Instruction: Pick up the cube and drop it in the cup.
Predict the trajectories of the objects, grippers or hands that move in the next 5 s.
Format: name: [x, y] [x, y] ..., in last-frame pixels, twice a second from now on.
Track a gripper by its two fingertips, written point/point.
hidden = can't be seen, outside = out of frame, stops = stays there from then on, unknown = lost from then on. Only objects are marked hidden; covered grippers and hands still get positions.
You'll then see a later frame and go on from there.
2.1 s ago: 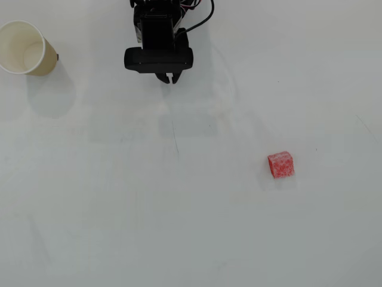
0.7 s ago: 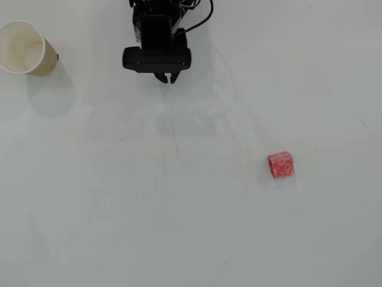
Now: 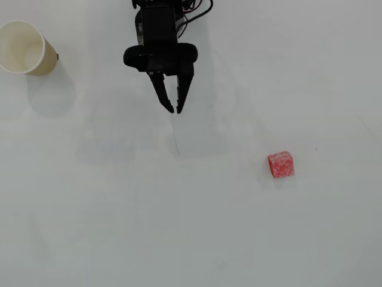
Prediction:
gripper: [176, 114]/[176, 114] [207, 114]/[207, 114] [235, 105]/[223, 111] [239, 95]/[202, 120] [240, 96]/[200, 125] [241, 105]/[199, 132] [261, 112]/[221, 144] [275, 118]/[237, 151] [281, 130]/[244, 162] [293, 145]/[256, 177] [301, 149]/[265, 182]

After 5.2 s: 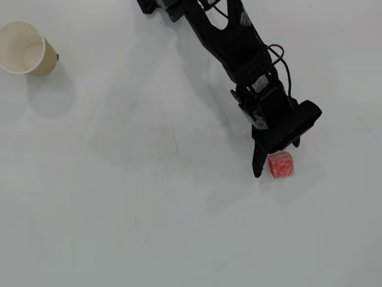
red cube: [281, 164] [280, 167] [279, 169] [280, 169] [280, 169] [280, 169] [278, 171] [278, 172] [283, 172] [278, 166] [270, 157]
gripper: [301, 151]/[266, 184] [294, 160]/[258, 190] [293, 163]/[258, 193] [304, 165]/[269, 196] [303, 167]/[267, 198] [298, 171]/[261, 200] [292, 176]/[254, 203] [294, 177]/[271, 194] [294, 179]/[284, 186] [295, 179]/[285, 186] [287, 166]/[276, 173]

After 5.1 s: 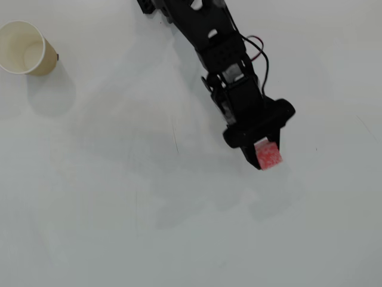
red cube: [268, 155] [232, 144] [180, 136] [115, 120] [68, 91] [40, 58] [20, 31] [18, 25] [27, 31] [30, 33] [30, 36]
gripper: [281, 164]/[270, 171] [250, 157]/[237, 163] [192, 156]/[177, 158] [123, 142]/[108, 139] [66, 112]/[54, 104] [27, 78]/[16, 67] [9, 47]/[1, 34] [10, 42]/[3, 29] [20, 49]/[13, 37] [26, 50]/[19, 38] [32, 53]/[25, 41]

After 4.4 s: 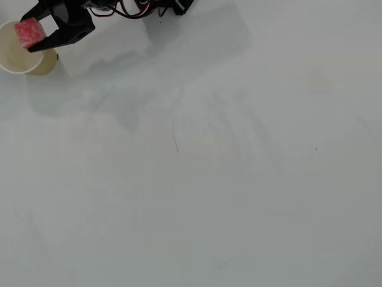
red cube: [30, 33] [30, 36] [28, 40] [24, 45] [22, 48] [14, 48] [8, 43] [5, 39] [6, 38] [17, 44] [26, 57]
gripper: [25, 50]/[18, 38] [28, 50]/[21, 39] [30, 60]/[23, 48] [24, 62]/[16, 51] [18, 64]/[11, 53] [3, 68]/outside outside outside outside outside outside

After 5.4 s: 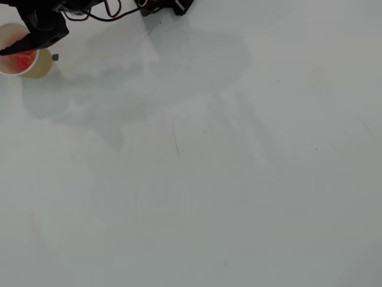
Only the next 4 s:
gripper: outside outside [8, 79]/[8, 79] [73, 120]/[73, 120] [129, 133]/[129, 133] [165, 122]/[165, 122] [168, 102]/[168, 102] [175, 85]/[175, 85] [174, 81]/[174, 81]

